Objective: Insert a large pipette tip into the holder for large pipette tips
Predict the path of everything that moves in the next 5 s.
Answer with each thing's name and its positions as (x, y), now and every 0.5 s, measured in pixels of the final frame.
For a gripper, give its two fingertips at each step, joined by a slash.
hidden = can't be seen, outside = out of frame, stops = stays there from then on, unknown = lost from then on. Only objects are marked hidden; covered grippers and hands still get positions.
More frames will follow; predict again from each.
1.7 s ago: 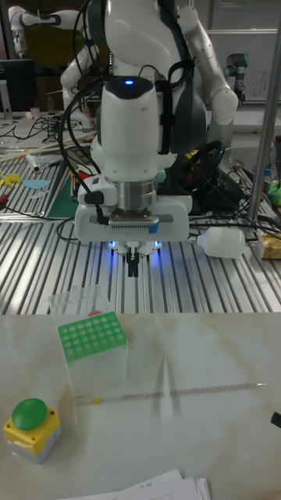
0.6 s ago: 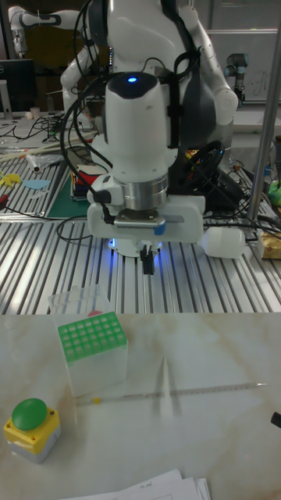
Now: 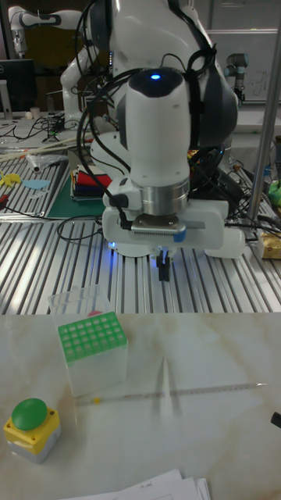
black two-finger gripper: (162, 280)/(167, 281) (167, 294)/(172, 295) (169, 299)/(175, 300) (169, 299)/(175, 299) (169, 301)/(175, 302) (169, 314)/(175, 315) (170, 327)/(175, 327) (169, 343)/(175, 344) (169, 361)/(175, 362) (168, 374)/(174, 375) (167, 385)/(173, 386)

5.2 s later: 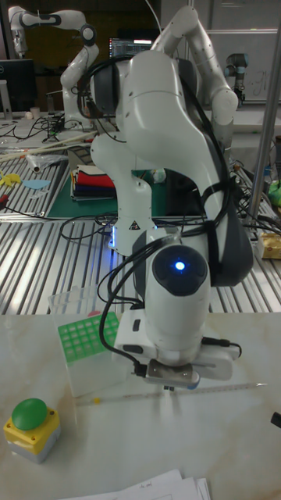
black two-finger gripper: (166, 389)/(172, 391) (165, 392)/(172, 393) (165, 394)/(171, 396) (165, 396)/(171, 398) (164, 397)/(172, 398) (162, 397)/(174, 398) (159, 396)/(177, 399) (155, 395)/(181, 399) (154, 399)/(181, 402) (154, 401)/(181, 404) (154, 403)/(180, 405)

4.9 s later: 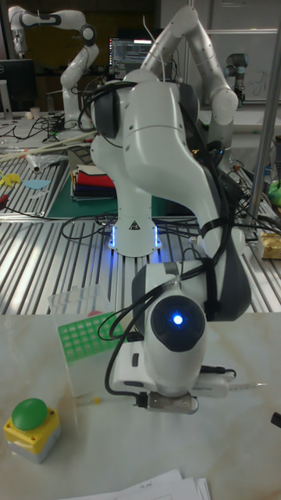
black two-finger gripper: (154, 402)/(180, 405) (154, 404)/(180, 406) (155, 404)/(179, 407) (156, 405)/(178, 407) (157, 405)/(177, 407) (158, 405)/(176, 407) (159, 406)/(175, 407) (160, 406)/(174, 407) (161, 406)/(173, 407) (162, 403)/(174, 404) (163, 393)/(175, 394)

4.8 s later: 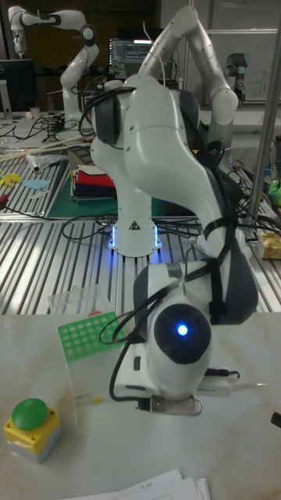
large translucent pipette tip: hidden hidden hidden hidden (146, 324) (135, 319) (116, 311) (98, 308) (89, 308) (80, 308) (80, 308)
black two-finger gripper: (163, 399)/(175, 401) (163, 382)/(175, 384) (163, 366)/(175, 368) (151, 351)/(163, 354) (140, 336)/(152, 339) (126, 328)/(138, 332) (105, 320)/(119, 324) (86, 318)/(100, 321) (76, 317)/(90, 321) (66, 317)/(80, 320) (65, 317)/(79, 320)

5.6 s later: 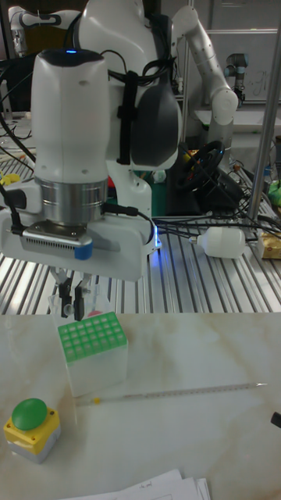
large translucent pipette tip: (79, 308) (78, 309) (74, 303) (70, 295) (68, 291) (66, 288) (65, 286) (69, 293) (71, 297) (72, 300) (73, 303)
black two-finger gripper: (64, 317)/(78, 320) (63, 317)/(77, 321) (59, 310)/(73, 313) (54, 300)/(68, 304) (51, 294)/(65, 298) (49, 289)/(63, 293) (48, 286)/(61, 290) (52, 292)/(65, 296) (54, 296)/(67, 300) (54, 299)/(67, 302) (55, 302)/(68, 305)

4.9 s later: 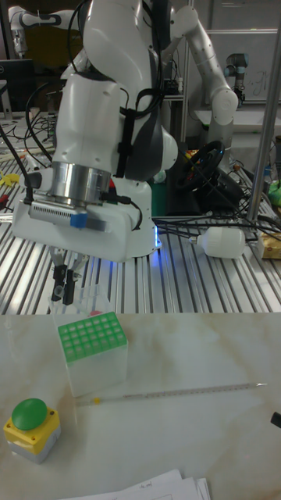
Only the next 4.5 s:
large translucent pipette tip: (72, 302) (74, 307) (75, 312) (74, 316) (75, 318) (76, 320) (78, 321) (79, 323) (81, 325) (82, 326)
black two-finger gripper: (55, 301)/(67, 304) (57, 305)/(69, 309) (58, 310)/(71, 314) (58, 313)/(70, 317) (59, 315)/(71, 319) (60, 316)/(72, 320) (62, 317)/(73, 321) (63, 319)/(75, 322) (65, 321)/(76, 324) (65, 322)/(77, 326)

